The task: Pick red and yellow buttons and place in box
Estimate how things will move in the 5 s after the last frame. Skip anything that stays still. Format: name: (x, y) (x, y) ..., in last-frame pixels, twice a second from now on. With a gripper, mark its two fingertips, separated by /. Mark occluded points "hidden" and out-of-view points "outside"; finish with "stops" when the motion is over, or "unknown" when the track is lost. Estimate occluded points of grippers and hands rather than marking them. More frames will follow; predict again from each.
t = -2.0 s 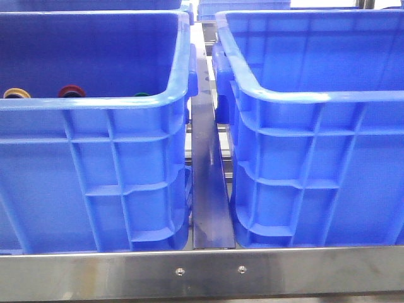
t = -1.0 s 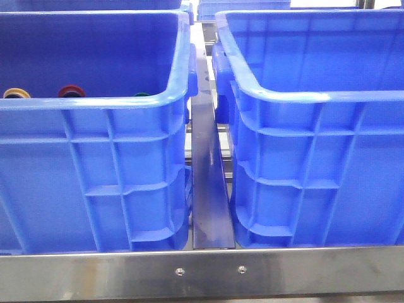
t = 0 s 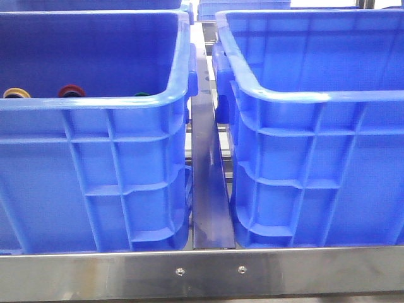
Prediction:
red mushroom push button: (71, 97) (71, 97) (71, 97) (71, 97) (71, 97) (73, 85) (80, 29) hidden hidden hidden hidden
left gripper: outside outside outside (24, 75)/(81, 67) (43, 108)/(91, 101) (58, 102)/(81, 99) (68, 41)/(88, 40) outside outside outside outside

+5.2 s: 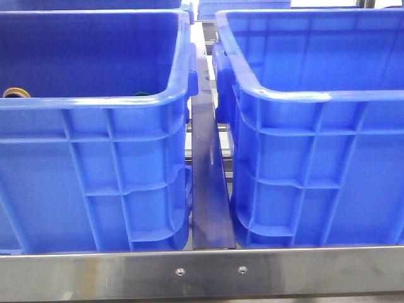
right gripper: outside outside outside outside outside outside outside outside (336, 56)/(355, 57) (327, 78)/(346, 79) (316, 99)/(341, 100)

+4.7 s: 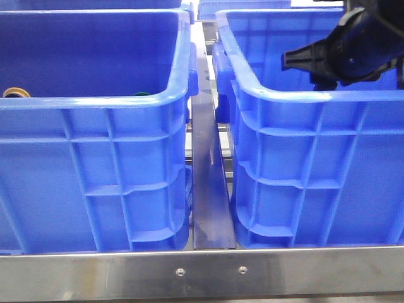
yellow mushroom push button: (16, 98) (16, 98) (16, 98) (16, 98) (16, 98) (16, 98) (16, 98) (16, 98) (16, 98) (16, 98) (14, 84)
left gripper: outside outside outside outside outside outside outside outside (0, 66)/(4, 58) (0, 97)/(20, 91) (0, 102)/(24, 98)
right gripper: (319, 94)/(340, 95) (313, 101)/(343, 103) (308, 70)/(360, 74) outside outside outside outside outside outside outside outside

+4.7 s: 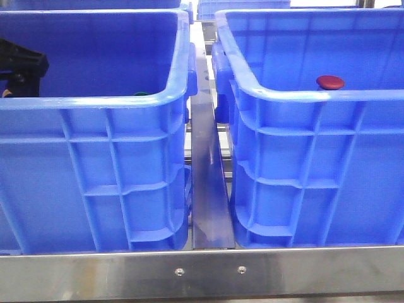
yellow mushroom push button: (16, 98) (13, 76) (9, 53) (6, 30) hidden hidden hidden hidden hidden hidden hidden
left gripper: (0, 115)/(29, 110) (0, 95)/(21, 91) (0, 75)/(12, 72) (0, 55)/(4, 54) (4, 4)/(23, 5) outside outside outside outside outside outside

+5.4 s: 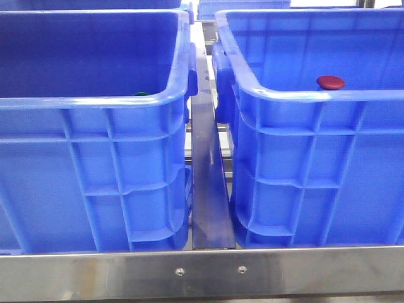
yellow mushroom push button: hidden hidden hidden hidden (403, 52) hidden hidden hidden hidden hidden (401, 83)
right gripper: outside outside outside outside outside (401, 68)/(403, 69) (389, 91)/(403, 93) (391, 94)/(403, 95) (392, 95)/(403, 97) (394, 57)/(403, 60) (396, 27)/(403, 30)

